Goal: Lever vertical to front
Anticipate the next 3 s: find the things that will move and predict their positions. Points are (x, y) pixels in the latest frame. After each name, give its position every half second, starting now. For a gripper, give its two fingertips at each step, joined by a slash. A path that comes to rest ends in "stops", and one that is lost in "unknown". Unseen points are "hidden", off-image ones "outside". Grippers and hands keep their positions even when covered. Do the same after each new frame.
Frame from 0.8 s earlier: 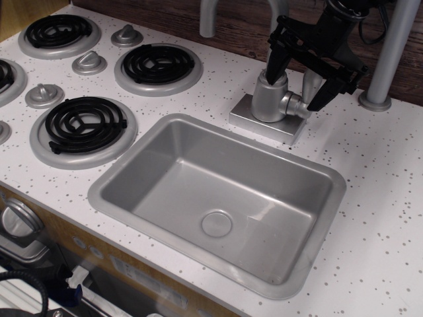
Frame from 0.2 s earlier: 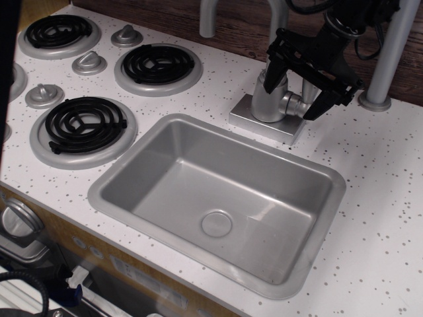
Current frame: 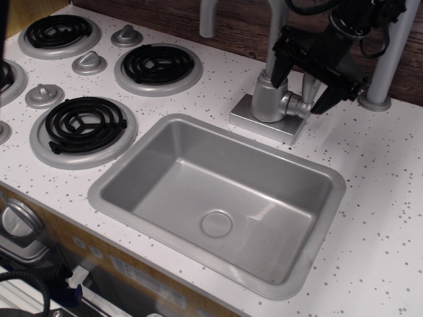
silver faucet lever: (309, 90) (308, 90) (306, 94) (302, 102) (299, 108) (297, 114) (296, 120)
black robot gripper: (275, 87)/(313, 112) (289, 74)/(319, 94) (295, 73)/(319, 88) (290, 91)/(312, 103) (282, 96)/(308, 110) (272, 99)/(305, 116) (262, 101)/(302, 122)

